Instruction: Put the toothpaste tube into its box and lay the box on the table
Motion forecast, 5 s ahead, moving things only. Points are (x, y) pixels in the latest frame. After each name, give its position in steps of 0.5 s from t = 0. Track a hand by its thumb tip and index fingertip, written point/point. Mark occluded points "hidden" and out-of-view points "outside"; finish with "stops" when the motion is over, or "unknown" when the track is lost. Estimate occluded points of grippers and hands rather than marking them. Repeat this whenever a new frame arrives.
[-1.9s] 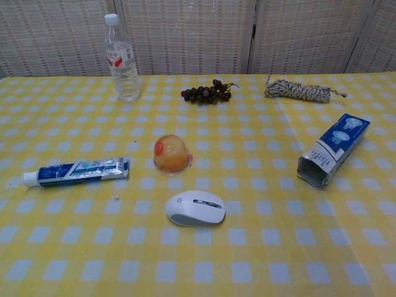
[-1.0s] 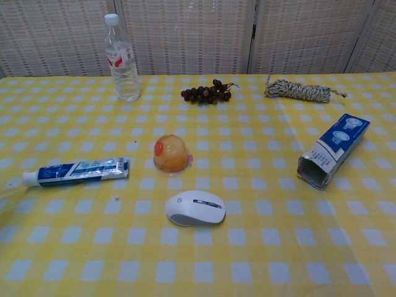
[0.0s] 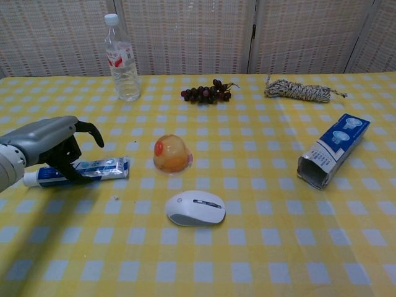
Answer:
blue and white toothpaste tube: (77, 172) (77, 171) (75, 170) (77, 156) (82, 113) (69, 92) (59, 87) (54, 86) (52, 82) (60, 72) (89, 35)
blue toothpaste box: (334, 150) (334, 150) (334, 150) (334, 150) (334, 150) (334, 150) (334, 150) (332, 149) (330, 142) (331, 121) (315, 99)
left robot hand: (93, 180)/(102, 147) (101, 177)/(106, 155) (100, 176)/(101, 157) (97, 156)/(97, 136) (80, 110)/(59, 76) (66, 85)/(39, 48) (58, 78)/(31, 41) (53, 78)/(27, 42) (51, 73)/(24, 38) (59, 62)/(31, 24) (79, 4)/(54, 0)
right robot hand: outside outside outside outside outside (385, 134)/(337, 93) (363, 150)/(317, 117) (349, 153)/(318, 132) (345, 147)/(323, 127) (344, 131)/(331, 108) (318, 123)/(322, 97)

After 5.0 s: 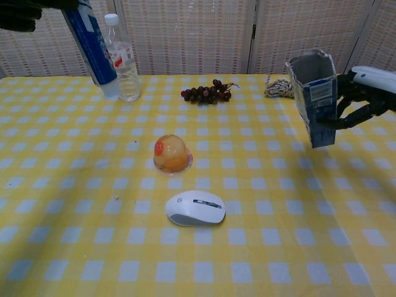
blue and white toothpaste tube: (89, 35) (147, 9) (172, 9) (192, 9) (209, 9) (219, 9) (215, 9) (221, 12) (220, 32) (228, 58) (255, 67)
blue toothpaste box: (315, 99) (282, 95) (251, 92) (225, 90) (215, 89) (215, 88) (218, 85) (217, 84) (217, 82) (226, 79) (254, 71)
right robot hand: (318, 123)/(322, 97) (276, 119)/(286, 99) (246, 115)/(254, 95) (222, 112)/(229, 92) (211, 111)/(219, 92) (211, 109)/(219, 90) (212, 106)/(221, 88) (209, 101)/(220, 88) (209, 100)/(220, 87) (219, 100)/(229, 83) (250, 95)/(259, 72)

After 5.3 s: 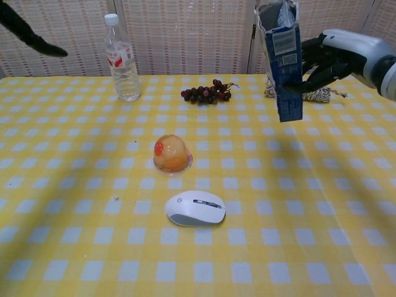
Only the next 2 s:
blue and white toothpaste tube: (286, 59) (332, 98) (323, 123) (308, 146) (304, 152)
blue toothpaste box: (283, 62) (330, 100) (323, 124) (313, 145) (310, 150)
left robot hand: (67, 54)/(56, 0) (4, 70)/(7, 9) (0, 73)/(4, 12) outside outside
right robot hand: (284, 87)/(291, 61) (337, 120)/(334, 93) (329, 139)/(324, 115) (335, 126)/(318, 87) outside

